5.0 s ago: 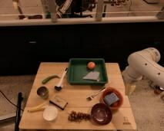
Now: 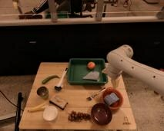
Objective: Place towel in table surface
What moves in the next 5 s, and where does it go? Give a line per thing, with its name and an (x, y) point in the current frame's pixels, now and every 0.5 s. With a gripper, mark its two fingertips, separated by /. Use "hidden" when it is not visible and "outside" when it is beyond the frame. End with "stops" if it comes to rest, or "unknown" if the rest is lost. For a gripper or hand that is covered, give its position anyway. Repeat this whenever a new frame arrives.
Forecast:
robot's right gripper: (115, 89)/(104, 74) (115, 88)/(103, 74) (114, 87)/(102, 74) (114, 86)/(102, 73) (112, 85)/(101, 73) (112, 85)/(100, 72) (111, 83)/(99, 71) (109, 82)/(98, 71) stops

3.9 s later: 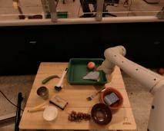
robot's right gripper: (109, 83)/(98, 71) (108, 83)/(98, 71) (109, 82)/(99, 71) (106, 80)/(95, 69) (104, 80)/(92, 69) (101, 81)/(90, 71) (99, 82)/(88, 74) (97, 83)/(89, 77) (94, 80)/(93, 79) (96, 78)/(95, 77) (98, 75)/(97, 74)

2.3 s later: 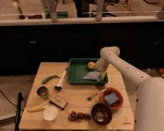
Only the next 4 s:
robot's right gripper: (102, 80)/(91, 70) (99, 82)/(88, 73) (98, 83)/(88, 75) (95, 81)/(91, 79) (94, 79)/(94, 79) (98, 76)/(97, 75) (99, 77)/(95, 73) (99, 78)/(93, 72) (96, 77)/(92, 74)

